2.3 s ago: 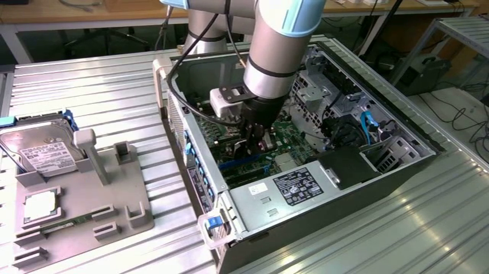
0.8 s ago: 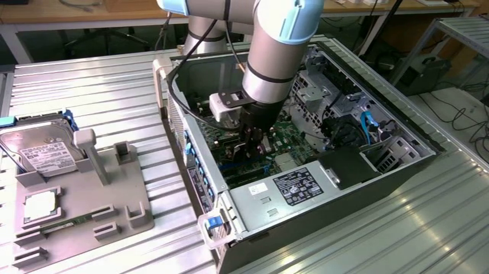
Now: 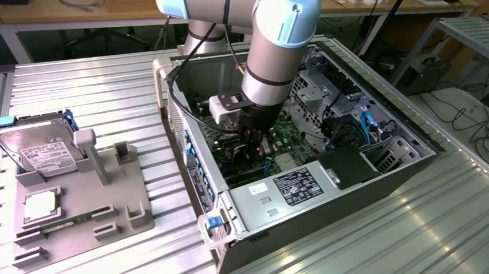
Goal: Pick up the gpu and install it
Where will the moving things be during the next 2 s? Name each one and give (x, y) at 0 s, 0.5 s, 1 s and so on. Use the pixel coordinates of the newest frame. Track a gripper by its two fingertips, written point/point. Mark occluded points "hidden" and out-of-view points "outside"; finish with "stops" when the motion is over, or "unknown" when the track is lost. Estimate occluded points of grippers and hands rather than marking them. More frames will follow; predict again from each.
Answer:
gripper: (242, 155)/(246, 161) (242, 154)/(246, 161) (243, 149)/(248, 158) (245, 140)/(250, 149) (246, 135)/(252, 145)

